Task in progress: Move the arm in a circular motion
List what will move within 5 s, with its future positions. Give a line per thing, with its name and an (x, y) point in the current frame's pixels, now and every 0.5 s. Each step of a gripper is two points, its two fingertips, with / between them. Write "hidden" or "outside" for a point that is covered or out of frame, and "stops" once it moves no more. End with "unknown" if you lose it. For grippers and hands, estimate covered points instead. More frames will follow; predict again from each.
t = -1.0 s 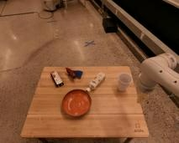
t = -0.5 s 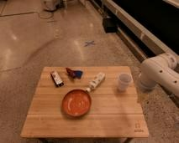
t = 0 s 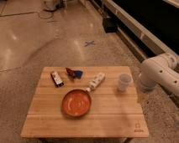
robot's right gripper: (139, 103)/(134, 86) (139, 103)/(134, 86) (139, 103)/(134, 86) (136, 99)/(132, 84) (126, 88)/(122, 74) (112, 78)/(108, 65) (91, 79)/(86, 68) (76, 89)/(67, 79) (75, 110)/(61, 102) (93, 120)/(79, 109) (122, 110)/(113, 94)

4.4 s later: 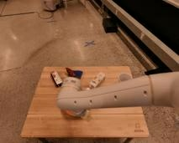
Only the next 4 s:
robot's right gripper: (88, 120)/(74, 110) (116, 112)/(106, 97) (136, 101)/(130, 86) (126, 83)/(122, 70) (107, 76)/(102, 64) (89, 83)/(80, 73) (83, 99)/(70, 90) (94, 112)/(80, 102) (117, 109)/(107, 95)

